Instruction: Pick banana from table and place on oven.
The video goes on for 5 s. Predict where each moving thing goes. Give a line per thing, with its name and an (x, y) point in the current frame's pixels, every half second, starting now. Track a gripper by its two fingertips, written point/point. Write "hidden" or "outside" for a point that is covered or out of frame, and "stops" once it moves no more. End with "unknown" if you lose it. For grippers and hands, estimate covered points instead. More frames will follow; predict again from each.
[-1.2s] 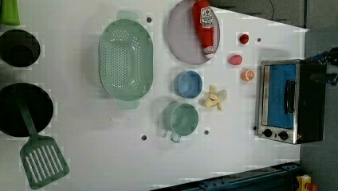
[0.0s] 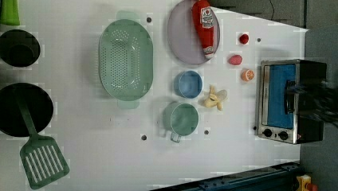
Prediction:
black robot gripper: (286, 89)/(297, 114) (249, 92)/(262, 112) (226, 95)/(238, 109) (222, 96)/(231, 107) (219, 98)/(224, 105) (232, 96)/(236, 101) (277, 87)/(280, 92) (316, 81)/(319, 87) (314, 95)/(317, 101) (313, 98)/(318, 106) (308, 96)/(318, 109)

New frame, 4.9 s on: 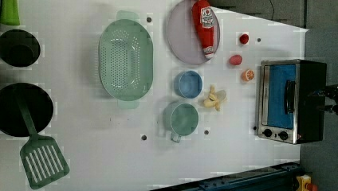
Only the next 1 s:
black robot gripper: (307, 95)/(316, 108) (311, 98)/(325, 111) (320, 70)/(333, 89)

